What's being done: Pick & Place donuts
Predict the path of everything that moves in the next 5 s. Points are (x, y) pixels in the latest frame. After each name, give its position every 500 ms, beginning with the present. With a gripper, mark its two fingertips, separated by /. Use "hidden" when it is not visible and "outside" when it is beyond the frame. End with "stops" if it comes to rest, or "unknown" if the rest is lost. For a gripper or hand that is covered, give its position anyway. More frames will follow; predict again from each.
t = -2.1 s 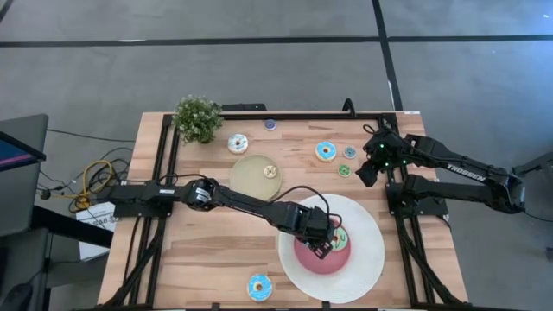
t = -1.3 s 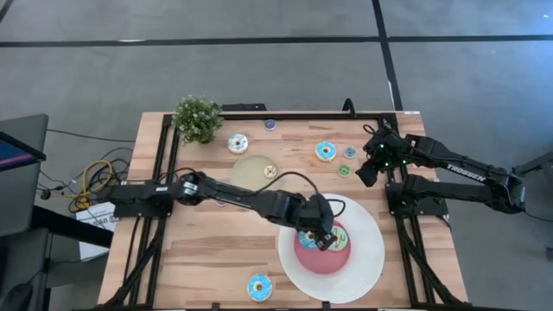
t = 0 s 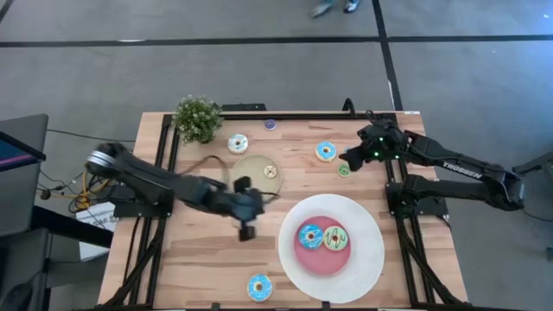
robot's left gripper: (265, 211)/(265, 211) (230, 188)/(230, 188) (220, 182)/(220, 182) (216, 185)/(216, 185) stops
robot's right gripper: (340, 156)/(346, 152) (336, 151)/(347, 148) (337, 164)/(354, 162) (334, 175)/(352, 172) (337, 170)/(352, 169) (337, 173)/(353, 172) (338, 173)/(349, 173) (334, 175)/(343, 174) (274, 159)/(280, 157) (254, 165)/(261, 159) (257, 168)/(264, 162)

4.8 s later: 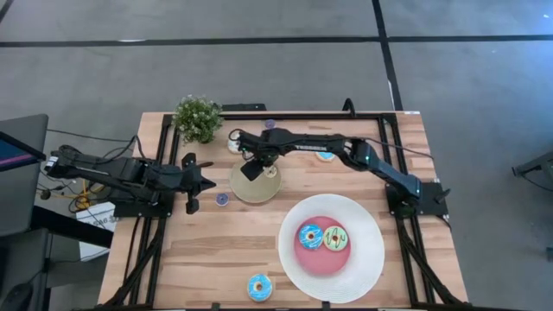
robot's left gripper: (216, 185)/(216, 185) (216, 185)/(216, 185) (217, 180)/(217, 180) (223, 175)/(226, 187) (231, 165)/(237, 178) (251, 147)/(263, 154) (252, 140)/(264, 145) (241, 139)/(253, 143) (235, 143)/(247, 146) (238, 142)/(250, 145) (238, 140)/(250, 143)
robot's right gripper: (257, 168)/(263, 163) (256, 169)/(265, 161) (268, 164)/(276, 154) (287, 162)/(291, 152) (339, 173)/(344, 167) (358, 180)/(363, 175) (360, 175)/(365, 170) (360, 169)/(365, 164) stops

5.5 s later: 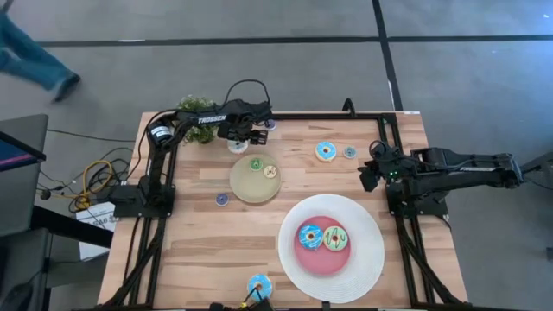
white frosted donut: (238, 143) (238, 143) (238, 143) (241, 141) (246, 137) hidden hidden (311, 253) (321, 259) (324, 259) (317, 253)
robot's left gripper: (238, 141)/(250, 143) (239, 144)/(251, 147) (241, 145)/(249, 147) (242, 144)/(248, 146) (261, 141)/(266, 144) (288, 170)/(292, 176) (291, 208)/(293, 216) (300, 245)/(296, 253) (327, 263)/(321, 270) (324, 263)/(319, 269) (315, 253)/(310, 259)

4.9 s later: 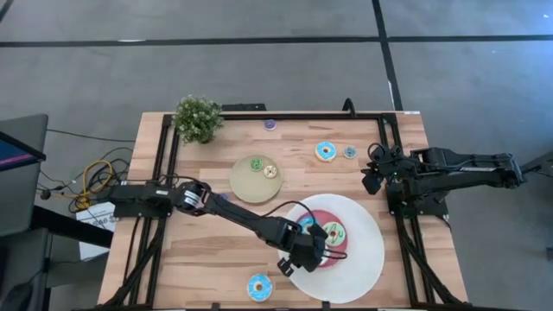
robot's left gripper: (316, 255)/(310, 261) (314, 249)/(310, 256) (318, 244)/(313, 257) (325, 228)/(324, 244) (319, 223)/(319, 223) (302, 229)/(302, 229) (286, 229)/(286, 229) (244, 207)/(244, 207) (218, 190)/(218, 190) (213, 186)/(213, 186) (212, 186)/(212, 186)
robot's right gripper: (362, 171)/(367, 166) (362, 171)/(367, 165) (362, 170)/(367, 165) (362, 170)/(367, 165) (362, 170)/(366, 165) (358, 171)/(362, 166) (344, 169)/(349, 163) (341, 154)/(354, 148) (343, 152)/(360, 149) (343, 155)/(357, 153) (344, 154)/(354, 153)

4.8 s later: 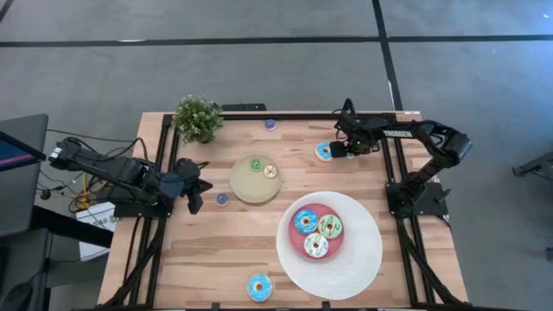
light blue button: (350, 152) (351, 152) hidden hidden hidden hidden (255, 180) stops
robot's left gripper: (213, 186)/(213, 186) (212, 186)/(212, 186) (212, 187)/(212, 187) (212, 187)/(212, 187) (212, 187)/(212, 187) (212, 188)/(212, 188) (213, 188)/(213, 188) (211, 178)/(215, 185) (214, 184)/(222, 198) (214, 192)/(223, 204) (217, 195)/(226, 206)
robot's right gripper: (343, 154)/(355, 152) (344, 155)/(353, 154) (308, 143)/(315, 142) (263, 169)/(268, 162) (255, 186)/(259, 177) (253, 182)/(259, 171) (268, 168)/(274, 156) (312, 164)/(319, 155) (343, 169)/(351, 163) (351, 178)/(359, 170) (352, 178)/(360, 171)

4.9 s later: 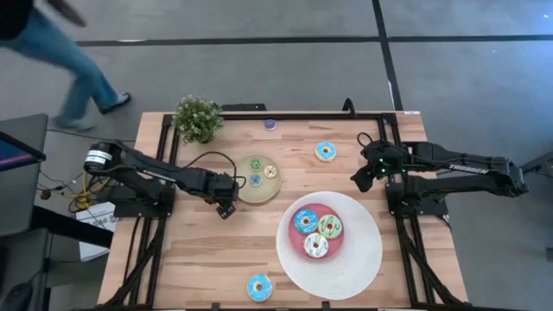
robot's left gripper: (218, 194)/(226, 206) (218, 197)/(225, 206) (231, 178)/(239, 188) (241, 172)/(248, 180) (240, 172)/(249, 183) (247, 170)/(257, 180) (263, 199)/(264, 199) (255, 216)/(255, 216) (245, 223)/(245, 223) (233, 217)/(233, 217) (229, 217)/(229, 217)
robot's right gripper: (352, 178)/(360, 171) (352, 178)/(360, 171) (351, 178)/(359, 170) (351, 178)/(359, 170) (351, 178)/(359, 170) (348, 177)/(356, 169) (348, 177)/(356, 169) (339, 155)/(350, 148) (332, 150)/(342, 144) (326, 151)/(336, 146) (326, 154)/(333, 150)

